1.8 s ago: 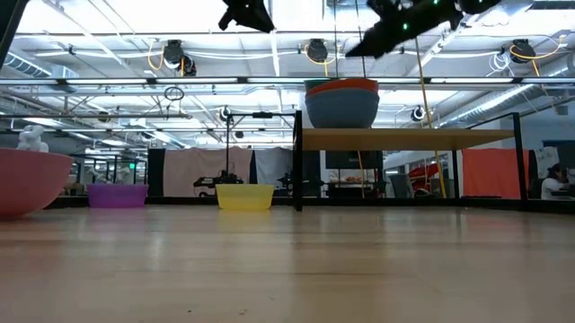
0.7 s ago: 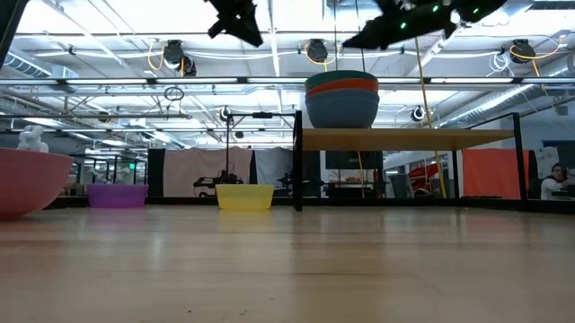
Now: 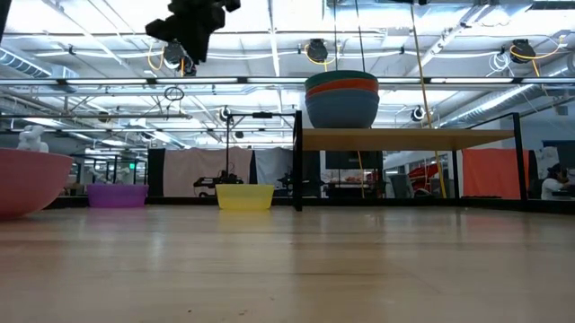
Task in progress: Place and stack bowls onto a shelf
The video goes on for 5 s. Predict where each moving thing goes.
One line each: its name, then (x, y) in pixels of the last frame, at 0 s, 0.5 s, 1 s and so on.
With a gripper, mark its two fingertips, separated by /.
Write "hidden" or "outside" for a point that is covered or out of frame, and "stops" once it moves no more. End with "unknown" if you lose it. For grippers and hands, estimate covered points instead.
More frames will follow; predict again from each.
pink bowl: (11, 182) (11, 182) (11, 182) (11, 182) (11, 182) (10, 182) (9, 181) (18, 173) (86, 133) (209, 63) (270, 44)
left gripper: (197, 65)/(204, 62) (116, 69)/(126, 67) (45, 108)/(57, 109) (9, 132)/(19, 130) (9, 140)/(23, 140) (11, 158)/(24, 156) (11, 180)/(21, 175) (25, 179)/(32, 173) (123, 110)/(125, 105) (232, 39)/(228, 37) (284, 22)/(280, 21)

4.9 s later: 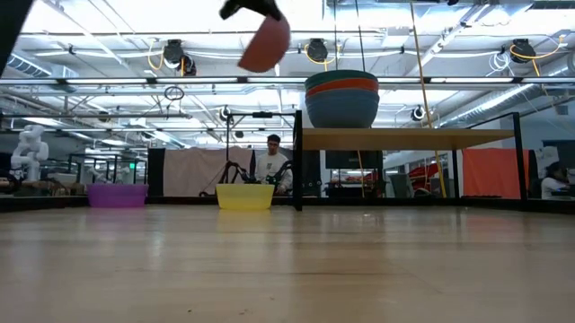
pink bowl: (265, 44) (287, 46) (307, 55) (318, 70) (321, 76) (336, 77) (351, 74) (351, 74) (351, 74) (346, 78) (340, 82)
green bowl: (341, 90) (341, 90) (335, 89) (325, 87) (326, 86) (338, 85) (352, 84) (352, 84) (352, 84) (346, 87) (340, 90)
red-orange opaque bowl: (342, 97) (342, 97) (337, 96) (329, 94) (330, 93) (340, 93) (352, 93) (352, 93) (352, 93) (346, 95) (340, 97)
left gripper: (279, 21)/(276, 20) (300, 25)/(297, 24) (317, 36)/(314, 35) (324, 45)/(322, 42) (323, 34)/(326, 28) (304, 24)/(311, 17) (278, 20)/(285, 14) (273, 22)/(280, 15) (273, 22)/(280, 14) (268, 26)/(275, 20) (263, 30)/(270, 25)
right gripper: outside outside (398, 8)/(401, 11) (397, 9)/(399, 12) (393, 9)/(396, 12) (380, 20)/(383, 23) (379, 26)/(381, 29) (395, 33)/(397, 37) (386, 83)/(389, 85) (378, 84)/(380, 87) (369, 86)/(372, 88)

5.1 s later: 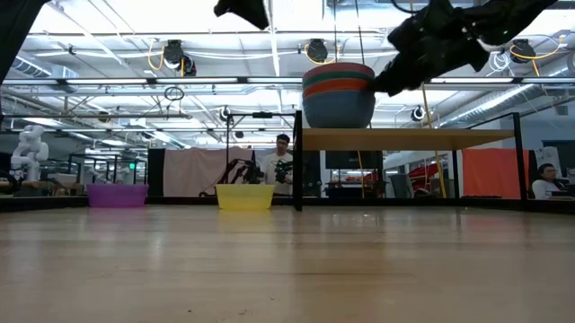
left gripper: (262, 30)/(269, 26) (241, 37)/(248, 32) (236, 39)/(243, 33) (239, 33)/(246, 27) (243, 21)/(251, 13) (244, 13)/(252, 4) (244, 13)/(252, 4) (245, 13)/(251, 5) (245, 13)/(251, 5) outside outside
right gripper: (367, 86)/(370, 89) (437, 65)/(454, 81) outside outside outside outside outside outside outside outside outside

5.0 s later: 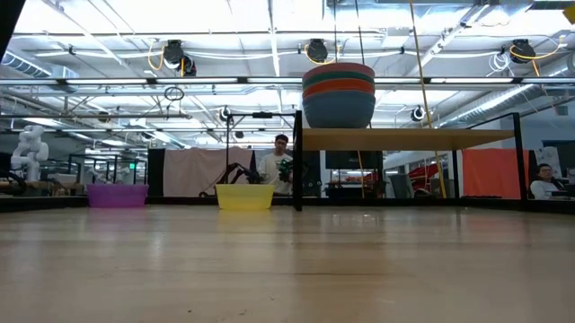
orange translucent bowl: hidden hidden hidden (550, 45) (486, 70) (445, 90) (438, 103) (431, 117) (428, 117) stops
left gripper: outside outside outside outside outside outside outside outside outside (243, 6)/(247, 4) (232, 46)/(240, 44)
right gripper: outside outside outside outside outside (457, 85)/(460, 82) (451, 99)/(454, 96) (446, 112)/(448, 110) (441, 104)/(444, 102) (436, 96)/(439, 94) (431, 49)/(436, 52)

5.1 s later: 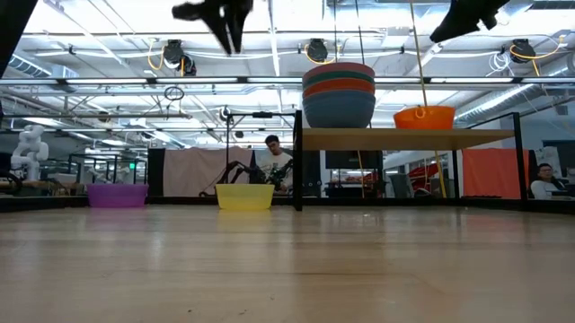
yellow translucent bowl: (244, 196) (244, 196) (244, 196) (244, 196) (244, 196) (244, 196) (244, 196) (241, 189) (224, 139) (234, 56) (273, 6)
left gripper: (229, 56)/(238, 54) (217, 111)/(226, 110) (208, 159)/(217, 159) (214, 177)/(224, 177) (214, 183)/(223, 183) (217, 187)/(225, 186) (216, 197)/(223, 195) (213, 191)/(218, 189) (196, 140)/(202, 137) (211, 65)/(215, 61) (256, 25)/(258, 20)
right gripper: (430, 38)/(436, 42) (433, 34)/(439, 38) (436, 30)/(441, 35) (435, 30)/(441, 34) (434, 28)/(439, 31) (434, 28)/(439, 31) (434, 28)/(439, 31) (434, 28)/(439, 31) (434, 28)/(440, 31) (443, 25)/(448, 29) (453, 22)/(458, 25)

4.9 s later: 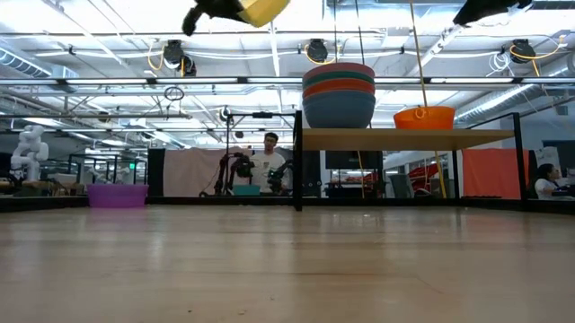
yellow translucent bowl: (263, 4) (311, 14) (306, 10) (338, 7) (349, 15) (350, 18) (350, 19) (350, 19) (354, 16) (359, 15) (363, 16)
left gripper: (246, 22)/(248, 17) (294, 36)/(296, 31) (288, 25)/(290, 22) (320, 17)/(322, 13) (330, 23)/(332, 19) (331, 26)/(333, 21) (330, 26)/(333, 22) (330, 25)/(333, 21) (332, 22)/(334, 17) (334, 19)/(336, 12) (334, 14)/(343, 9)
right gripper: (453, 22)/(458, 25) outside outside outside (367, 0)/(372, 3) (375, 0)/(382, 5) (375, 1)/(381, 7) (373, 2)/(378, 8) (374, 3)/(377, 8) (377, 7)/(379, 10) (378, 14)/(380, 18)

